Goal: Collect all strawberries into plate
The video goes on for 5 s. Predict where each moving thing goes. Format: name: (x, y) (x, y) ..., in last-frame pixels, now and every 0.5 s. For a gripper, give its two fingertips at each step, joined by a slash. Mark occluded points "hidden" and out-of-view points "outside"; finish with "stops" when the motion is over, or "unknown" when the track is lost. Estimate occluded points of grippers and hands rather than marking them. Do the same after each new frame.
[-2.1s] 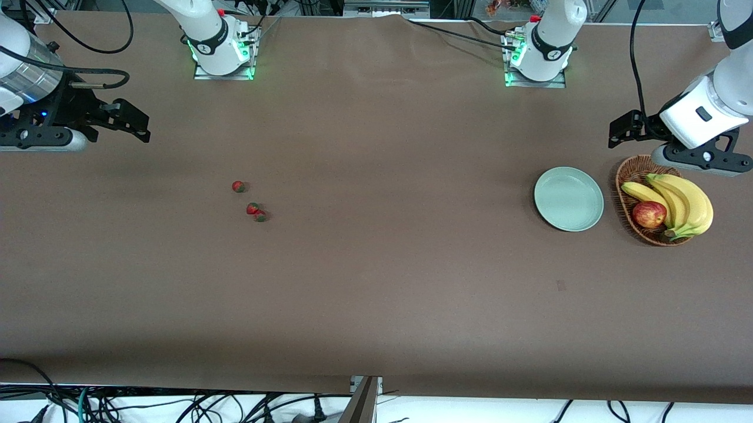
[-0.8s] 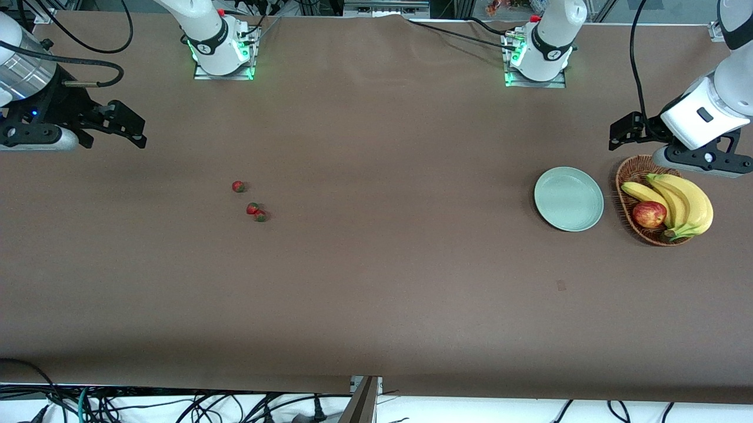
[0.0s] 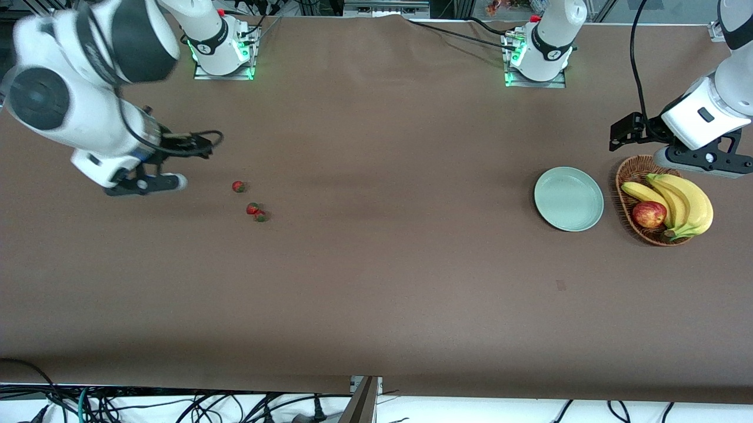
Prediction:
red strawberry: (238, 187) (238, 187) (238, 187) (238, 187) (238, 187) (238, 187) (252, 190) (297, 190) (385, 201) (437, 188) (431, 205)
robot's right gripper: (161, 158)/(202, 154) (204, 175)/(237, 172) (217, 178)/(247, 175) (227, 183)/(250, 181) (230, 186)/(250, 183) (236, 186)/(245, 185) (242, 189)/(252, 188) (291, 186)/(302, 186) (386, 199)/(396, 201) (439, 185)/(448, 187) (429, 190)/(452, 197)

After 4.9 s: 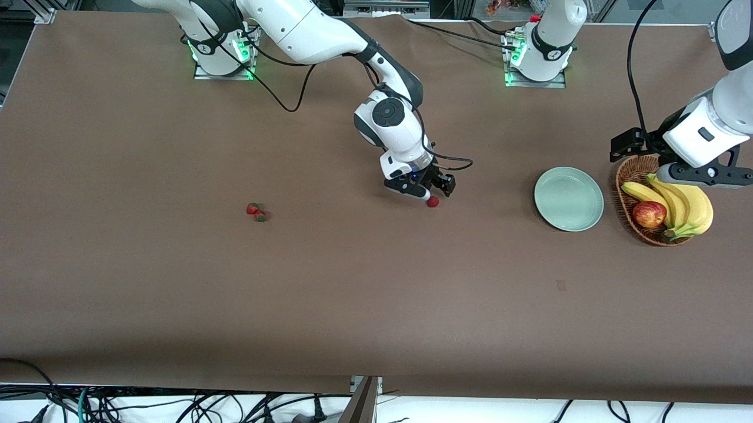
red strawberry: (432, 201) (430, 214) (429, 215) (429, 215) (429, 215) hidden hidden hidden hidden (576, 203) hidden
robot's left gripper: (613, 158)/(657, 162) (602, 165)/(645, 169) (562, 178)/(602, 181) (462, 196)/(496, 195) (429, 212)/(461, 208) (418, 218)/(448, 215) (414, 214)/(442, 211) (423, 214)/(434, 213) (436, 213)/(446, 211) (524, 205)/(536, 206) (589, 193)/(600, 195)
robot's right gripper: (430, 190)/(448, 195) (397, 198)/(427, 207) (304, 222)/(338, 228) (234, 227)/(268, 223) (229, 209)/(259, 206) (228, 204)/(256, 201) (222, 209)/(249, 205) (215, 213)/(241, 208) (213, 220)/(240, 215) (212, 221)/(239, 216) (230, 217)/(255, 219)

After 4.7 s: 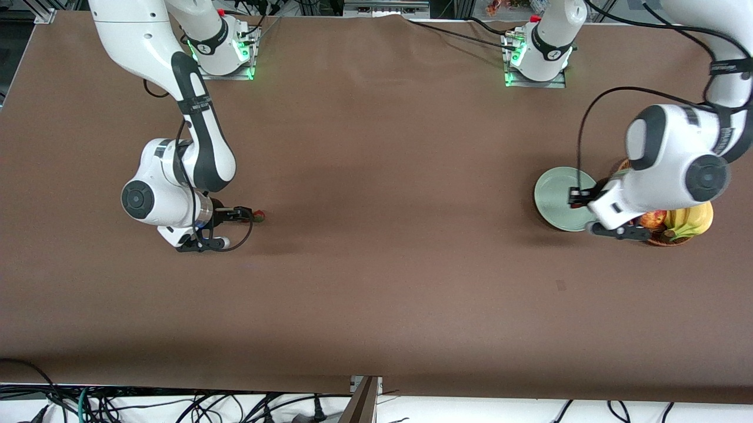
red strawberry: (576, 203) hidden hidden hidden hidden (571, 180) stops
red strawberry: (247, 216) (248, 216) (248, 216) (248, 216) (248, 216) (247, 215) (248, 215) (249, 215) (250, 215) (258, 219) (310, 219)
robot's left gripper: (566, 200)/(578, 202) (588, 192)/(598, 194) (581, 196)/(591, 197) (577, 197)/(599, 202) (597, 196)/(630, 203) (615, 179)/(652, 189) (607, 180)/(644, 189) stops
robot's right gripper: (221, 220)/(247, 217) (233, 216)/(257, 220) (231, 219)/(255, 223) (233, 218)/(254, 222) (233, 218)/(254, 222) (226, 220)/(248, 224) (227, 218)/(249, 221) (232, 216)/(252, 219) (243, 215)/(252, 217) (248, 218)/(258, 219) (296, 220)/(307, 222)

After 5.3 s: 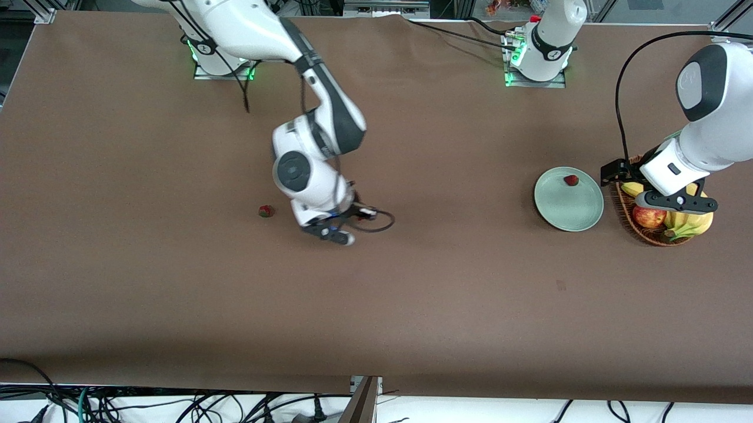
red strawberry: (368, 214) (426, 202) (463, 199) (475, 197) (475, 197) (475, 197) (475, 197) hidden hidden hidden (571, 198)
red strawberry: (266, 211) (266, 211) (266, 211) (266, 211) hidden hidden (266, 211) (267, 211) (269, 209) (303, 209) (351, 207)
robot's left gripper: (603, 182)/(642, 188) (603, 183)/(642, 187) (601, 184)/(640, 187) (589, 183)/(628, 186) (559, 181)/(597, 183) (497, 188)/(532, 187) (462, 192)/(491, 190) (459, 196)/(486, 193) (468, 198)/(478, 197) (506, 201)/(517, 200) (581, 197)/(592, 197)
robot's right gripper: (359, 214)/(369, 217) (423, 204)/(432, 208) (441, 191)/(461, 199) (402, 202)/(425, 212) (310, 209)/(338, 214) (250, 217)/(277, 217) (250, 214)/(273, 214) (259, 214)/(270, 213) (264, 214)/(274, 213) (287, 214)/(298, 214) (354, 211)/(364, 213)

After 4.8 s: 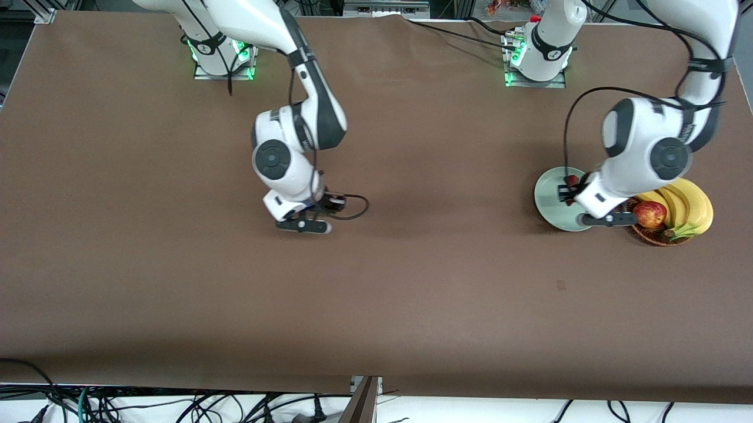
red strawberry: (568, 200) (574, 195) (579, 190) (588, 192) (588, 193) (588, 193) (588, 193) (588, 193) (588, 193) (588, 193) hidden
red strawberry: (327, 209) (381, 205) (436, 201) (459, 198) (459, 197) (459, 197) hidden hidden hidden hidden hidden
robot's left gripper: (560, 198)/(571, 198) (582, 201)/(592, 201) (575, 202)/(597, 204) (582, 201)/(614, 204) (579, 197)/(613, 199) (490, 187)/(523, 185) (446, 196)/(475, 190) (445, 201)/(472, 194) (453, 201)/(462, 198) (460, 203)/(470, 200) (547, 208)/(558, 207)
robot's right gripper: (322, 210)/(332, 211) (403, 214)/(413, 216) (446, 197)/(460, 201) (428, 204)/(453, 211) (373, 208)/(405, 217) (323, 190)/(356, 203) (262, 162)/(301, 172) (178, 150)/(219, 155) (124, 146)/(168, 145) (119, 147)/(164, 143) (103, 159)/(150, 153)

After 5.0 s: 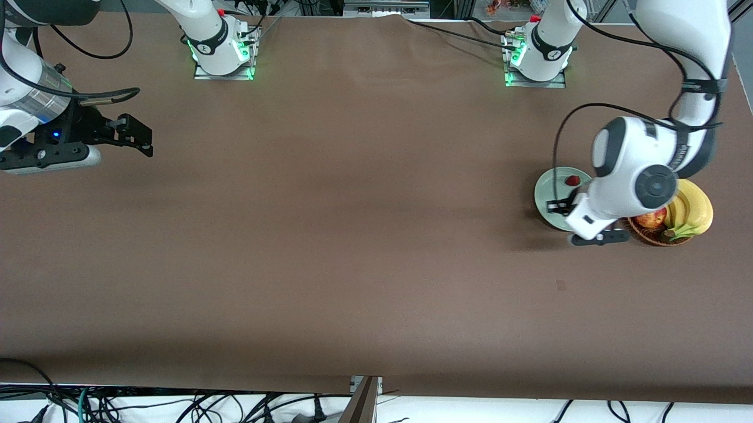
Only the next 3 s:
robot's left gripper: (549, 208)/(560, 207) (572, 211)/(582, 211) (567, 212)/(590, 213) (594, 197)/(630, 199) (607, 174)/(649, 179) (606, 157)/(650, 164) (612, 149)/(657, 156)

